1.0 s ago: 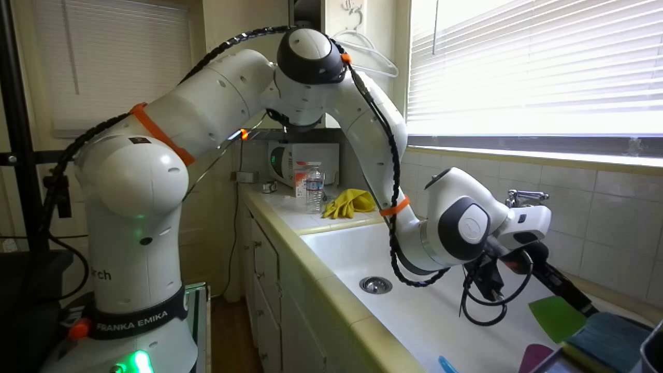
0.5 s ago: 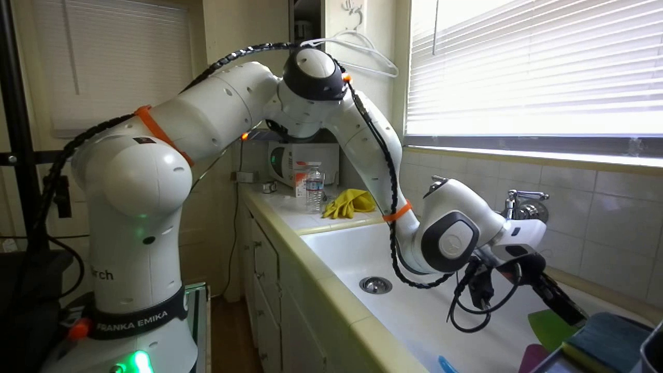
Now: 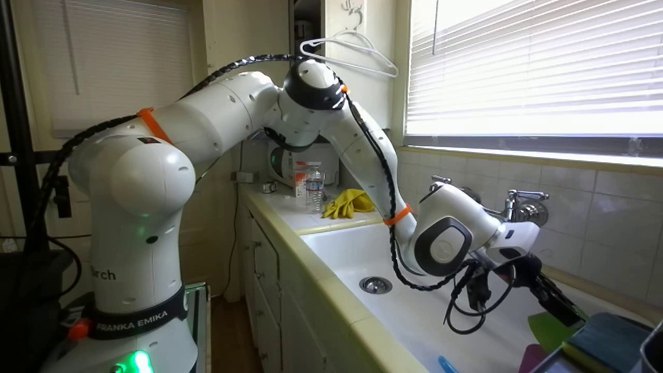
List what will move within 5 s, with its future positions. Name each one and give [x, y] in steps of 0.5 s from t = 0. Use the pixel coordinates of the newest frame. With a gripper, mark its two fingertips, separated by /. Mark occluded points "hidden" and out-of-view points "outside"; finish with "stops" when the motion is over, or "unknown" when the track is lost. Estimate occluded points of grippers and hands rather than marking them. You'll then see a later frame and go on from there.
green plastic cup: [556, 332] [556, 333] [554, 337] [552, 341] stops
gripper: [588, 332]/[572, 312] [587, 333]/[572, 314] [585, 338]/[569, 320] [580, 337]/[565, 320] [575, 336]/[560, 320] [573, 335]/[557, 320] [570, 329]/[555, 315] [568, 326]/[546, 306] [571, 312]/[554, 299] [570, 304]/[567, 301] [575, 300]/[575, 300]

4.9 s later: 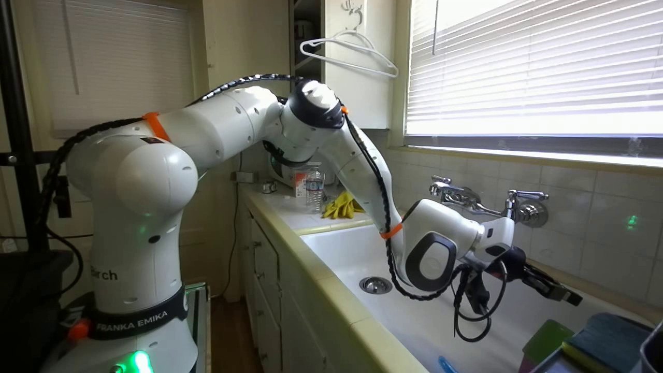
green plastic cup: [548, 344] [548, 344] [548, 344] [547, 345] [546, 347] [543, 353] [540, 358] stops
gripper: [575, 300]/[575, 300] [570, 306]/[570, 306] [570, 314]/[570, 314] [564, 319]/[564, 319] [558, 322]/[558, 322] [547, 327]/[547, 326] [543, 325]/[542, 325] [537, 331]/[537, 331] [524, 326]/[523, 326] [515, 323]/[502, 306] [519, 312]/[493, 286]

